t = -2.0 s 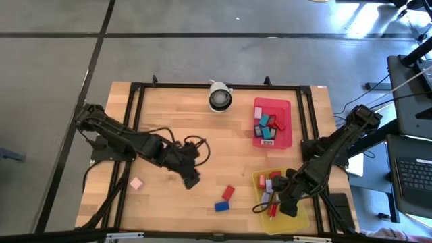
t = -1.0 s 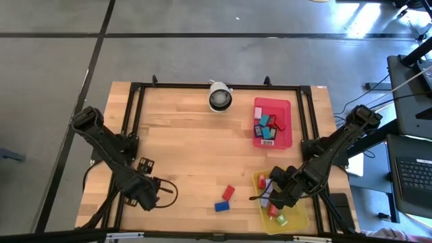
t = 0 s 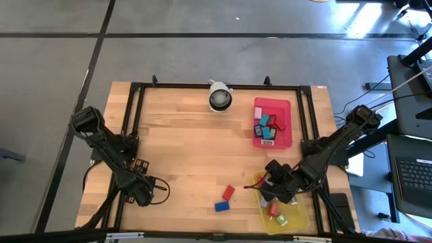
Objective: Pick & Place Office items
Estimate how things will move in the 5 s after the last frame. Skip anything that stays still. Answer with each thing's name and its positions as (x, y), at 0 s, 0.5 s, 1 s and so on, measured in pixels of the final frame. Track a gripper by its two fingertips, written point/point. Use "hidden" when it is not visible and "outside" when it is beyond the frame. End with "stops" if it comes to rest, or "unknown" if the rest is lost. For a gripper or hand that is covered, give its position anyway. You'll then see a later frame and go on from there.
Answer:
robot's left gripper: (139, 174)/(134, 187) (141, 178)/(139, 183) (149, 180)/(149, 186) (125, 173)/(130, 184) (127, 172)/(132, 182) (158, 174)/(163, 183) (172, 170)/(170, 180) (175, 171)/(169, 180) (176, 172)/(171, 181) (183, 169)/(181, 178) (207, 147)/(209, 157)
robot's right gripper: (260, 188)/(268, 180) (258, 185)/(266, 177) (256, 181)/(264, 173) (253, 180)/(261, 172) (253, 181)/(261, 173) (251, 177)/(259, 170) (248, 177)/(256, 169) (248, 177)/(256, 169) (248, 177)/(256, 170) (244, 178)/(252, 171) (223, 154)/(229, 151)

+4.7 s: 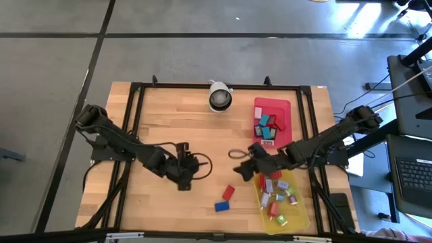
pink eraser: hidden hidden (218, 144) (223, 139) (225, 139) hidden hidden hidden hidden hidden (271, 200)
robot's left gripper: (195, 161)/(196, 171) (210, 144)/(214, 153) (219, 142)/(220, 152) (224, 139)/(224, 149) (225, 136)/(225, 147) (224, 135)/(225, 147) (223, 135)/(226, 149) (218, 124)/(226, 137) (215, 121)/(225, 130) (217, 126)/(227, 135) (221, 155)/(228, 165)
robot's right gripper: (234, 170)/(242, 165) (219, 151)/(223, 148) (218, 146)/(222, 142) (218, 143)/(222, 139) (219, 143)/(221, 141) (219, 142)/(221, 141) (229, 143)/(231, 141) (267, 181)/(269, 177) (279, 201)/(281, 196) (274, 204)/(278, 198) (279, 201)/(283, 192)

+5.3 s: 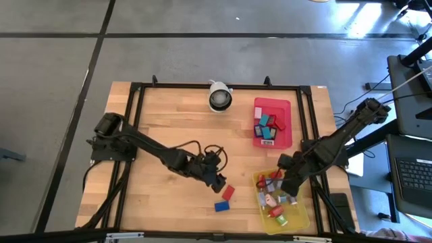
red rectangular block: (228, 193) (228, 193) (228, 193) (228, 193) (228, 193) (228, 193) (228, 193) (231, 182) (240, 156) hidden hidden
robot's left gripper: (218, 168)/(226, 178) (219, 183)/(226, 191) (229, 177)/(236, 187) (191, 174)/(201, 182) (184, 167)/(195, 174) (183, 167)/(194, 174) (181, 169)/(192, 176) (181, 168)/(192, 176) (181, 166)/(193, 174) (181, 167)/(193, 173) (183, 164)/(194, 170)
robot's right gripper: (284, 185)/(287, 176) (280, 174)/(283, 164) (262, 168)/(261, 156) (246, 182)/(240, 171) (248, 198)/(239, 191) (237, 205)/(228, 197) (229, 197)/(222, 189) (232, 195)/(226, 188) (233, 172)/(231, 165) (263, 134)/(264, 128) (270, 131)/(276, 125)

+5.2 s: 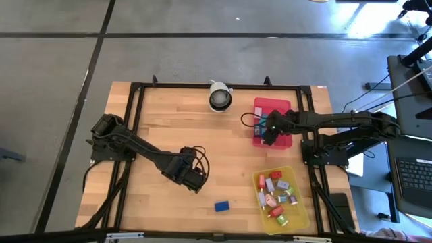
blue rectangular block: (222, 207) (222, 207) (222, 207) (222, 207) (222, 207) (222, 206) (222, 204) (227, 193) (237, 159) (263, 124) (284, 110)
robot's left gripper: (183, 164)/(194, 171) (188, 168)/(198, 177) (205, 192)/(211, 204) (200, 205)/(204, 219) (192, 215)/(195, 230) (190, 218)/(192, 233) (190, 217)/(192, 232) (194, 211)/(197, 226) (204, 190)/(210, 203) (214, 164)/(223, 175) (218, 150)/(227, 160)
robot's right gripper: (268, 131)/(275, 125) (257, 133)/(264, 125) (244, 147)/(247, 137) (227, 181)/(228, 170) (232, 221)/(229, 207) (221, 217)/(220, 201) (223, 211)/(223, 198) (231, 206)/(231, 199) (239, 166)/(240, 158) (263, 130)/(266, 122) (281, 114)/(288, 110)

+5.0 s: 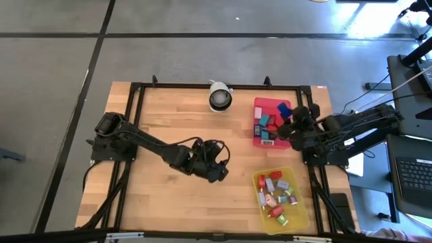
blue rectangular block: (284, 110) (278, 121) (269, 126) (263, 130) (260, 132) stops
robot's left gripper: (218, 150)/(227, 160) (220, 144)/(229, 153) (220, 144)/(229, 153) (220, 144)/(229, 153) (220, 149)/(229, 158) (224, 143)/(234, 151) (202, 124)/(212, 134) (166, 104)/(176, 115) (145, 94)/(154, 104) (135, 90)/(144, 99) (160, 110)/(167, 121)
robot's right gripper: (281, 114)/(288, 110) (272, 131)/(278, 129) (268, 130)/(274, 127) (266, 130)/(273, 126) (257, 130)/(263, 121) (260, 140)/(260, 128) (264, 136)/(265, 123) (271, 131)/(273, 121) (273, 131)/(274, 123) (267, 133)/(267, 126) (267, 130)/(268, 124)

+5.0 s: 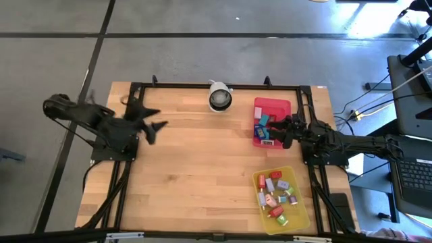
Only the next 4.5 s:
robot's left gripper: (160, 110)/(167, 121) (181, 130)/(183, 141) (165, 112)/(166, 122) (168, 118)/(167, 126) (157, 104)/(164, 109) (150, 101)/(159, 104) stops

